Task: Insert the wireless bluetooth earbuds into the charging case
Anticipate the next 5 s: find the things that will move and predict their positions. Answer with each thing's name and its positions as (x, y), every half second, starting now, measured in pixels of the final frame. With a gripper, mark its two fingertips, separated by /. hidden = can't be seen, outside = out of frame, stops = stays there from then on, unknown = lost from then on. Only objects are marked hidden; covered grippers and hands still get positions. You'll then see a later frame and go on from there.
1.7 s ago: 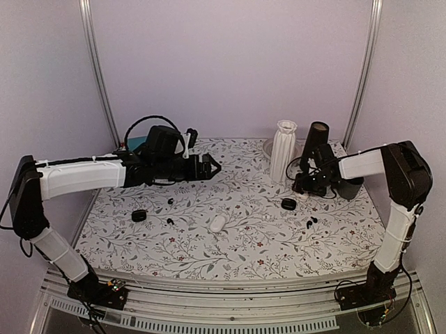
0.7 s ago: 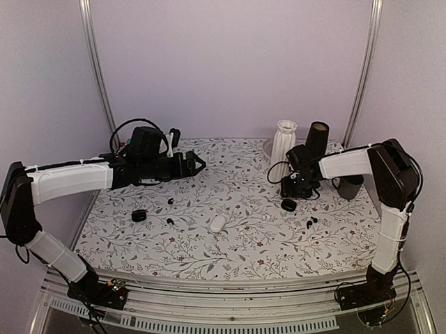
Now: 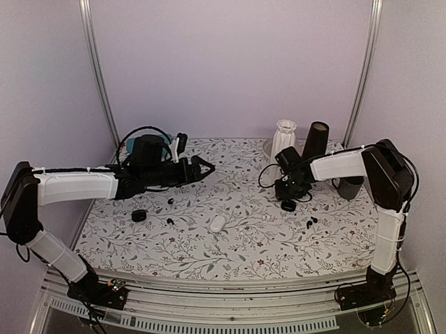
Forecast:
white earbud charging case: hidden (237, 182) (235, 182) (233, 182) (232, 179) (225, 166) (222, 163) (229, 155) (235, 153) stops
robot's left gripper: (199, 174)/(214, 169) (212, 172)/(222, 168) (221, 180)/(227, 177) (227, 184)/(232, 182) (230, 184)/(232, 182) (218, 168)/(219, 169) (215, 164)/(216, 166) (224, 157)/(224, 160) (228, 150)/(228, 152) stops
robot's right gripper: (278, 195)/(289, 194) (237, 187)/(248, 181) (229, 186)/(239, 178) (227, 188)/(237, 179) (227, 188)/(240, 176) (232, 171)/(259, 159) (237, 160)/(258, 151) (241, 159)/(256, 151) (236, 162)/(251, 154) (243, 156)/(257, 149) (254, 142)/(272, 139)

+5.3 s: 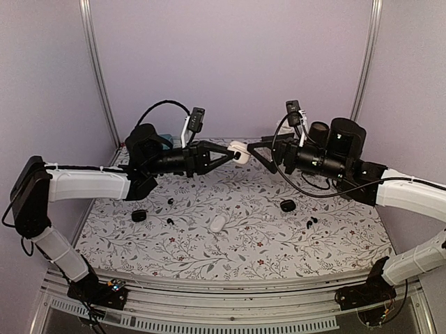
robot's left gripper: (233, 153)/(232, 154) (233, 152)/(232, 154) (232, 155)/(231, 157) (233, 156)/(233, 158) (234, 155)/(233, 157) (234, 154)/(233, 156) (236, 154)/(234, 159) (236, 156)/(234, 166) (239, 158)/(238, 166) (242, 162)/(241, 168) (242, 163)/(241, 167)
robot's right gripper: (249, 147)/(262, 141) (245, 154)/(259, 148) (250, 147)/(262, 144) (250, 148)/(260, 145) (246, 149)/(249, 148) stops

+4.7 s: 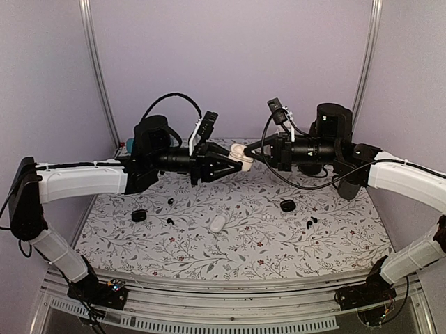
robot's left gripper: (242, 163)/(241, 168) (242, 161)/(241, 165) (242, 162)/(241, 167) (242, 163)/(242, 168) (239, 158)/(239, 162) (237, 158)/(237, 162) (237, 158)/(237, 163) (236, 157)/(237, 162) (235, 159)/(235, 163) stops
robot's right gripper: (246, 151)/(246, 150) (246, 150)/(246, 149) (246, 150)/(246, 149) (247, 149)/(253, 144) (271, 157)/(286, 156) (294, 211)/(309, 216) (305, 230)/(316, 236) (310, 234)/(318, 239) (310, 236)/(316, 240) (308, 235)/(313, 239) (307, 235)/(311, 237)

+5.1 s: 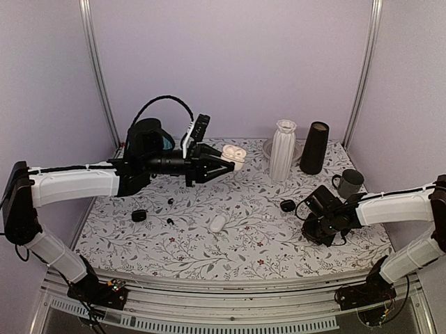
white earbud charging case: (233, 157) (234, 163) (235, 162) (238, 166) (242, 172) (243, 171) (244, 169) (242, 161) (240, 152) stops
white earbud: (305, 237) (298, 221) (290, 190) (280, 170) (269, 161) (261, 159) (254, 158) (251, 151) (250, 144) stops
robot's left gripper: (232, 162)/(232, 167) (233, 168)/(233, 172) (235, 167)/(236, 171) (238, 171)/(239, 175) (241, 177)/(241, 181) (240, 181)/(239, 185) (244, 173)/(244, 177) (242, 170)/(243, 175) (241, 156)/(243, 162) stops
robot's right gripper: (306, 234)/(309, 236) (299, 216)/(301, 218) (291, 185)/(293, 186) (282, 160)/(283, 162) (270, 156)/(271, 157) (264, 157)/(264, 157) (255, 156)/(255, 156) (253, 144)/(254, 145) (252, 141)/(253, 141) (252, 138)/(253, 138) (248, 140)/(249, 141)

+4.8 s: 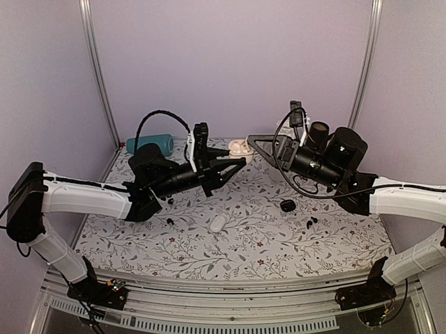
white earbud charging case: (240, 152) (240, 151) (239, 149) (238, 146) (238, 146) (238, 150) (237, 153) (237, 156) (238, 157) (240, 160) (241, 161)
white earbud: (247, 143) (247, 143) (247, 143) (248, 143) (249, 143) (249, 146) (249, 150) (249, 153) (250, 154) (251, 157) (253, 158)
robot's left gripper: (242, 156)/(245, 161) (241, 154)/(244, 159) (241, 153)/(243, 158) (240, 151)/(242, 156) (240, 151)/(243, 156) (236, 154)/(238, 159) (237, 159)/(239, 164) (238, 161)/(240, 166) (239, 161)/(240, 167) (241, 164)/(243, 169) (242, 165)/(243, 171)
robot's right gripper: (249, 139)/(250, 140) (250, 140)/(250, 141) (250, 140)/(251, 141) (249, 144)/(251, 145) (254, 143)/(258, 145) (267, 146)/(271, 147) (253, 154)/(259, 151) (253, 154)/(259, 151) (252, 158)/(259, 155) (251, 161)/(257, 158) (259, 156)/(266, 152)

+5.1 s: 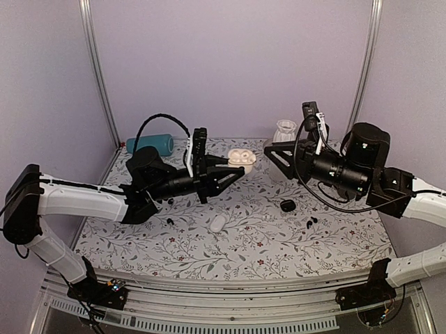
white earbud charging case: (241, 161) (241, 163) (241, 162) (242, 162) (243, 163) (243, 167) (243, 173) (243, 174) (245, 173) (246, 171) (247, 167)
white earbud: (253, 159) (254, 160) (254, 159) (254, 159) (254, 160) (254, 165) (254, 172) (254, 174) (256, 173) (255, 171) (253, 164)
robot's left gripper: (242, 166)/(243, 171) (243, 167)/(244, 173) (243, 166)/(244, 172) (243, 166)/(244, 172) (244, 168)/(245, 174) (245, 171)/(246, 177) (243, 178)/(242, 184) (243, 180)/(241, 186) (245, 178)/(244, 183) (247, 176)/(247, 182) (249, 172)/(250, 178)
robot's right gripper: (264, 151)/(272, 147) (258, 158)/(266, 155) (257, 160)/(264, 157) (255, 163)/(261, 159) (254, 162)/(261, 158) (265, 156)/(272, 149) (261, 175)/(262, 168) (254, 184)/(255, 179) (257, 179)/(258, 174) (259, 174)/(260, 172) (257, 168)/(259, 166)

